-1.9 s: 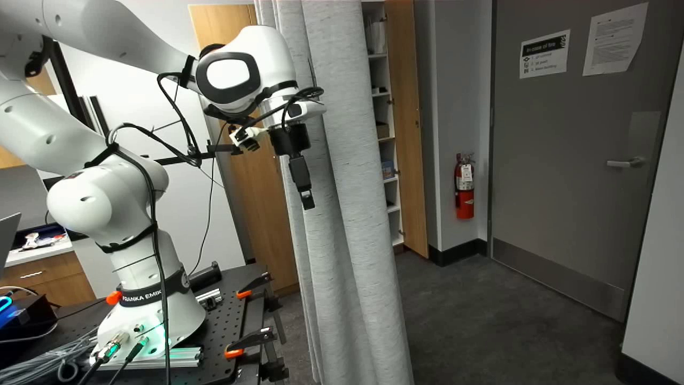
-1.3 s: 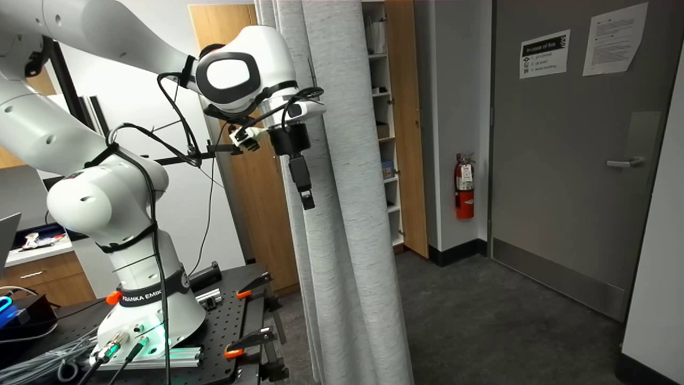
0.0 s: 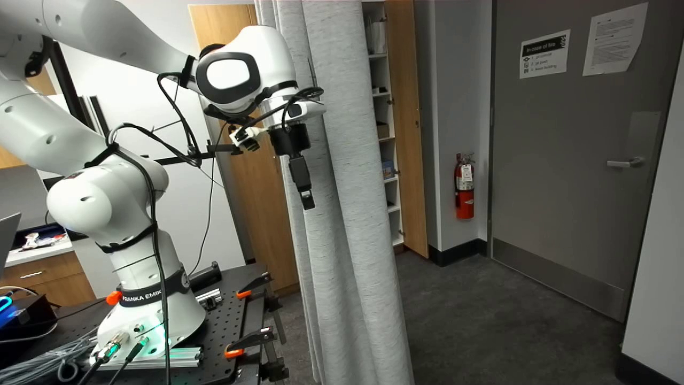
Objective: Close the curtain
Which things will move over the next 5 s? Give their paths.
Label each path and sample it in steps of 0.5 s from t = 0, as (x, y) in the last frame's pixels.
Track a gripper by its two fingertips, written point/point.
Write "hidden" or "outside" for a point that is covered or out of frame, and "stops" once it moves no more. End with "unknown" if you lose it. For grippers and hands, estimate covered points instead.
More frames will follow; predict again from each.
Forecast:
gripper: (310, 208)/(307, 202) (318, 201)/(312, 196) (338, 176)/(327, 174) (343, 150)/(327, 150) (346, 126)/(328, 130) (349, 91)/(331, 100) (344, 60)/(328, 74) (339, 30)/(326, 48) (336, 7)/(325, 28) outside/(324, 5) outside

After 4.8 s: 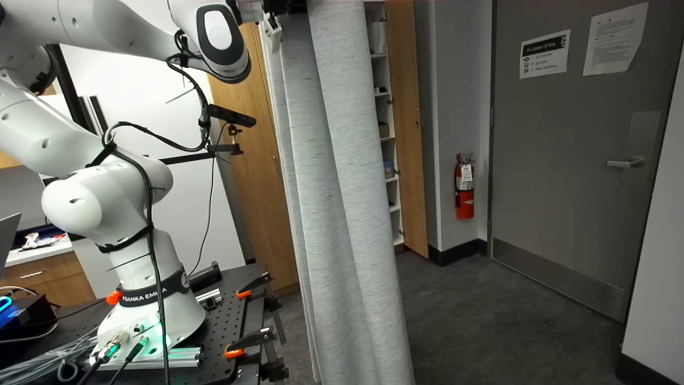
grey curtain: (337, 190) (341, 189) (345, 189) (350, 189) (360, 188) (387, 188) (425, 186) (465, 184) (477, 185) (482, 187) (486, 188)

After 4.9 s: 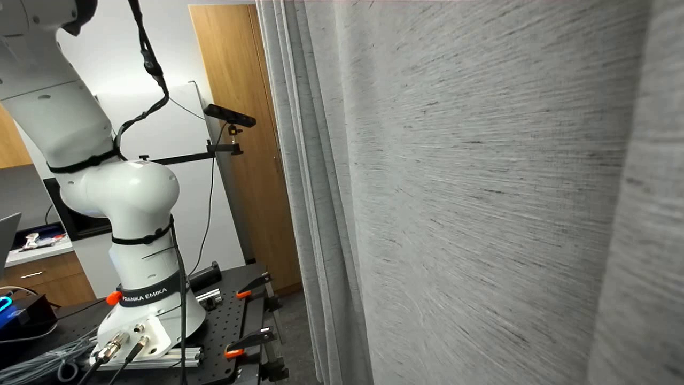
grey curtain: (486, 188) (484, 188) (483, 188) (482, 189) (459, 188) (434, 186) (403, 186) (398, 183) (421, 183) (440, 184) (441, 184)
gripper: outside outside outside outside outside/(649, 38) (554, 60)/(511, 64) (480, 74)/(453, 83) (411, 100)/(401, 107) (364, 135)/(365, 135) stops

